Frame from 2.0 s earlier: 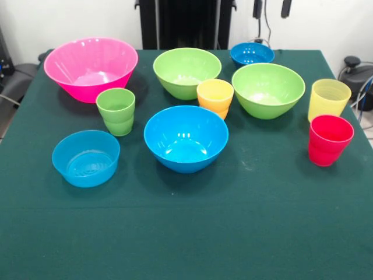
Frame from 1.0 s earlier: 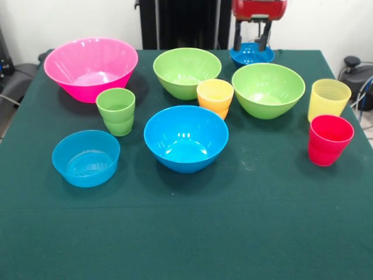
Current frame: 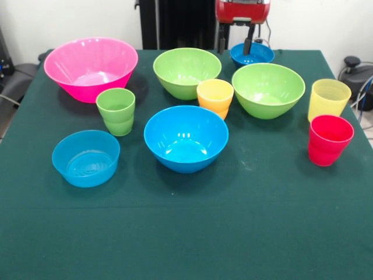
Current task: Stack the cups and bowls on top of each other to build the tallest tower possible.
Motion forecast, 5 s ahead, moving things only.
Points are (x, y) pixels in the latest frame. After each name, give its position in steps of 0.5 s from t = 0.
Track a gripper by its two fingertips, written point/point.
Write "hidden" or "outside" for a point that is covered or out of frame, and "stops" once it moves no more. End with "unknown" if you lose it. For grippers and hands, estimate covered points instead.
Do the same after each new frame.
gripper: (246, 54)/(227, 54) (246, 54)/(227, 53) (247, 54)/(228, 53) (244, 56)/(225, 56) (237, 67)/(217, 67) (235, 70)/(215, 70) (232, 51)/(211, 51) (226, 61)/(203, 61) (208, 82)/(186, 82) (195, 93)/(174, 94) (190, 97)/(168, 99)

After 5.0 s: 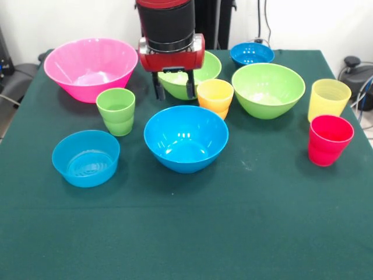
gripper: (190, 97)/(168, 99) (188, 105)/(165, 106) (186, 111)/(163, 113) (179, 120)/(155, 124) (176, 115)/(151, 120) (160, 109)/(133, 113) (144, 109)/(115, 112) (140, 112)/(110, 115) (139, 121)/(107, 123) (143, 107)/(111, 109) (168, 93)/(136, 96)

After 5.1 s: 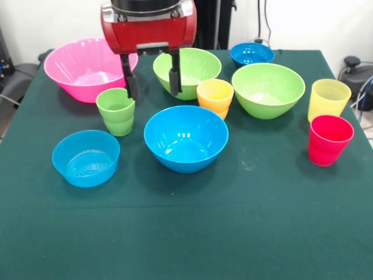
gripper: (172, 94)/(141, 97) (184, 108)/(154, 111) (189, 111)/(159, 115) (188, 113)/(159, 117) (183, 120)/(155, 124) (183, 122)/(154, 126) (181, 121)/(152, 125) (163, 114)/(132, 117) (147, 110)/(115, 112) (134, 97)/(103, 98) (124, 79)/(95, 78)

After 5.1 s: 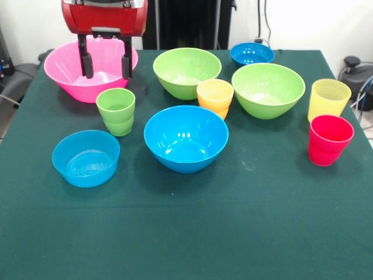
gripper: (125, 80)/(95, 80) (131, 79)/(104, 78) (142, 75)/(117, 74) (146, 73)/(122, 71) (154, 70)/(131, 69) (182, 61)/(161, 60) (205, 61)/(185, 61) (243, 53)/(225, 55) (288, 22)/(269, 26) (286, 13)/(268, 15) (260, 33)/(243, 32)

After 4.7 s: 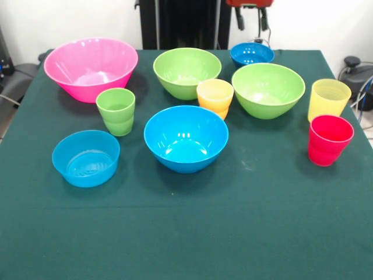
gripper: (270, 25)/(253, 25) (247, 36)/(231, 34) (233, 27)/(217, 22) (228, 24)/(213, 18) (226, 34)/(210, 28) (239, 42)/(224, 37) (258, 46)/(243, 43) (258, 45)/(243, 42) (257, 44)/(242, 42) (256, 44)/(241, 41) (250, 43)/(236, 40)

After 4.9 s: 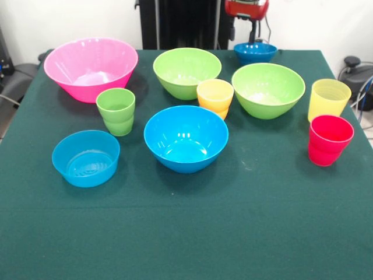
gripper: (251, 43)/(236, 40) (249, 43)/(235, 40) (246, 45)/(230, 42) (245, 44)/(229, 41) (245, 45)/(229, 41) (250, 48)/(235, 45) (252, 50)/(237, 46) (247, 51)/(233, 48) (246, 56)/(232, 52) (246, 64)/(232, 60) (246, 65)/(231, 61)

